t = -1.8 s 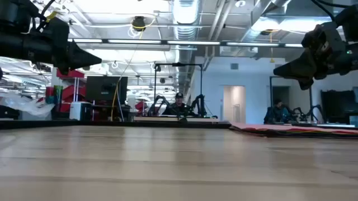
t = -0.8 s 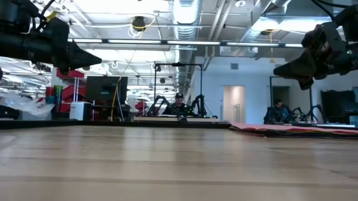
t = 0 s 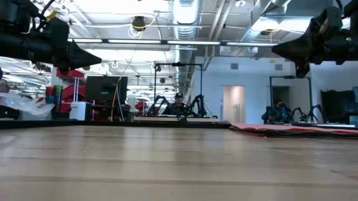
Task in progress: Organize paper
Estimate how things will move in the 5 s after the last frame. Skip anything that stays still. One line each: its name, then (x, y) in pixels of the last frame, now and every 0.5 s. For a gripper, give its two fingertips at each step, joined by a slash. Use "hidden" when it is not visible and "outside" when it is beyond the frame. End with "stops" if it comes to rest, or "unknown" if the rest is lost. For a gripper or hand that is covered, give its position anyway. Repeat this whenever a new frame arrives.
pink paper sheet: (291, 127) (291, 127) (291, 127) (291, 127) (291, 127) (291, 127) (291, 127) (291, 127) (291, 127) (300, 124) (320, 115)
robot's left gripper: (100, 64)/(100, 64) (100, 60)/(100, 60) (100, 61)/(100, 61) (100, 67)/(100, 67) (101, 81)/(101, 81) (101, 82)/(101, 82) (101, 82)/(101, 82) (101, 84)/(101, 84) (100, 89)/(100, 89) stops
robot's right gripper: (272, 50)/(272, 50) (272, 61)/(272, 62) (291, 100)/(289, 101) (301, 130)/(297, 127) (293, 129)/(292, 128) (290, 108)/(290, 108) (292, 120)/(290, 117) (289, 125)/(286, 121) (291, 131)/(290, 127) (294, 129)/(294, 129) (347, 116)/(347, 116)

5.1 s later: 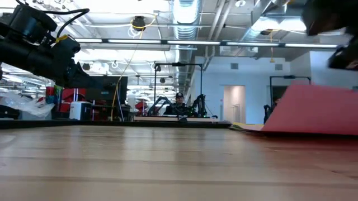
pink paper sheet: (327, 110) (342, 143) (347, 143) (348, 141) (347, 142) (347, 142) (348, 142) (351, 142) stops
robot's right gripper: outside outside outside outside outside outside outside outside outside outside (316, 120)/(314, 116)

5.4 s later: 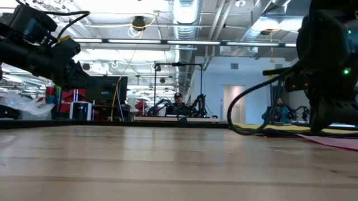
yellow paper sheet: (292, 128) (292, 128) (292, 128) (292, 128) (292, 128) (292, 128) (292, 128) (292, 128) (282, 124) (242, 114) (212, 121)
robot's right gripper: (314, 131)/(312, 127) (311, 131)/(310, 127) (309, 128)/(308, 124) (311, 135)/(310, 132) (303, 130)/(303, 130) (289, 119)/(289, 119) (298, 128)/(298, 123) (306, 135)/(305, 132) (290, 124)/(290, 124) (240, 104)/(240, 104) (201, 96)/(201, 96)

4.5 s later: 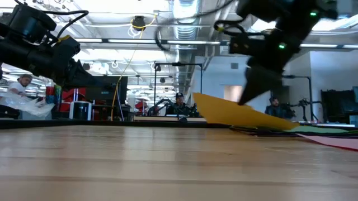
yellow paper sheet: (242, 114) (212, 121) (184, 128) (169, 130) (166, 130) stops
green paper sheet: (290, 128) (290, 128) (290, 128) (290, 128) (290, 128) (290, 128) (290, 128) (290, 128) (290, 128) (286, 127) (276, 124)
robot's left gripper: (101, 86)/(101, 86) (102, 85)/(102, 85) (102, 86)/(102, 86) (101, 86)/(101, 86) (101, 87)/(101, 87) (101, 91)/(101, 91) (110, 94)/(110, 94) (124, 99)/(124, 99) (128, 107)/(128, 107) stops
robot's right gripper: (240, 104)/(240, 104) (201, 96)/(201, 96) (174, 126)/(174, 126) (175, 127)/(175, 127) (170, 118)/(170, 118) (195, 115)/(195, 115) (253, 103)/(253, 103) (269, 124)/(269, 121) (264, 127)/(264, 124) (265, 127)/(264, 124) (270, 128)/(270, 127)

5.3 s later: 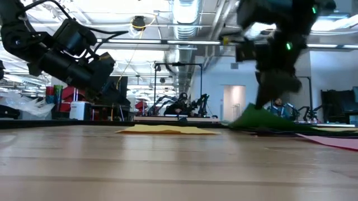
green paper sheet: (270, 122) (253, 99) (227, 93) (216, 145) (213, 157) (213, 158) (212, 159) (204, 163) (197, 166) stops
robot's left gripper: (129, 105)/(129, 105) (133, 87)/(133, 87) (132, 89)/(132, 89) (129, 96)/(129, 96) (122, 103)/(122, 103) (129, 91)/(129, 91) stops
robot's right gripper: (257, 108)/(257, 108) (232, 55)/(232, 55) (194, 24)/(194, 24) outside/(159, 11) (222, 83)/(223, 86) (257, 135)/(257, 135) (288, 152)/(288, 152) (318, 170)/(318, 170) (348, 194)/(348, 194) (344, 178)/(344, 178) (265, 79)/(265, 79)

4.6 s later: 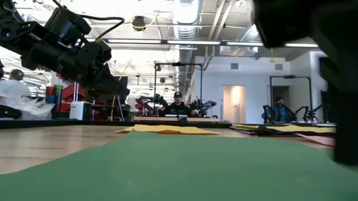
robot's left gripper: (129, 94)/(129, 94) (129, 93)/(129, 93) (128, 94)/(128, 94) (117, 112)/(117, 112) (131, 127)/(131, 127) (138, 121)/(138, 121) (134, 108)/(134, 108) (139, 101)/(139, 101) stops
robot's right gripper: (334, 165)/(334, 165) (271, 75)/(271, 75) (287, 95)/(287, 95) (266, 100)/(267, 100) (263, 99)/(263, 99) (264, 99)/(264, 99) (268, 116)/(268, 114) (285, 126)/(284, 122) (283, 137)/(282, 133) (274, 123)/(274, 119) (278, 133)/(278, 130)

